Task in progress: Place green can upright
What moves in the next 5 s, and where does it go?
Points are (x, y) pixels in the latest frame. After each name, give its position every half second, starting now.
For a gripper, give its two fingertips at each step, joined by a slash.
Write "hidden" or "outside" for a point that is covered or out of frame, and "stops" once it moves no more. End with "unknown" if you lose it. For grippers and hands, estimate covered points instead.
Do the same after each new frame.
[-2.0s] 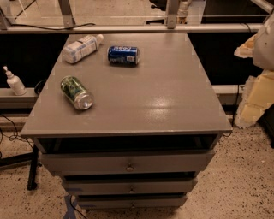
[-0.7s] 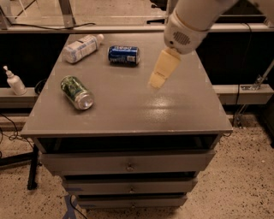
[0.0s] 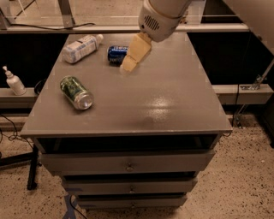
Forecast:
green can: (77, 93) (77, 93) (77, 93) (77, 93) (77, 93) (77, 93) (77, 93) (81, 90) (85, 87) (86, 80) (90, 71)
robot gripper: (124, 73)/(158, 32) (118, 68)/(157, 33) (97, 61)/(144, 33) (69, 52)/(125, 32) (46, 60)/(105, 43) (41, 80)/(98, 61) (50, 96)/(101, 77) (59, 93)/(97, 78) (68, 91)/(93, 78) (71, 82)/(93, 70) (73, 71)/(98, 59)

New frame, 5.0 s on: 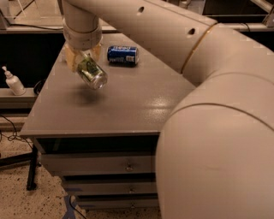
green can: (90, 71) (96, 75) (102, 78) (105, 73) (109, 69) (112, 63) (116, 57) (118, 59) (120, 60) (123, 61) (126, 64)
robot gripper: (73, 71)/(98, 59) (77, 71)/(99, 60) (82, 72)/(101, 60) (86, 66)/(104, 55) (91, 60)/(106, 50) (97, 54)/(110, 44) (104, 47)/(115, 39) (107, 50)/(118, 41) (108, 52)/(119, 42) (111, 55)/(123, 44) (115, 59)/(127, 46)

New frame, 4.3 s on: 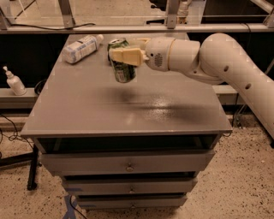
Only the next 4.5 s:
green can: (122, 61) (125, 63) (128, 65) (131, 68) (133, 74) (136, 79) (138, 80) stops
robot gripper: (110, 54)/(121, 43) (114, 58)/(126, 45) (118, 62)/(130, 47) (122, 67)/(134, 50) (124, 72)/(136, 55) (127, 76)/(139, 60) (128, 81)/(145, 60) (130, 87)/(155, 56) (138, 85)/(165, 49) (156, 62)/(180, 23)

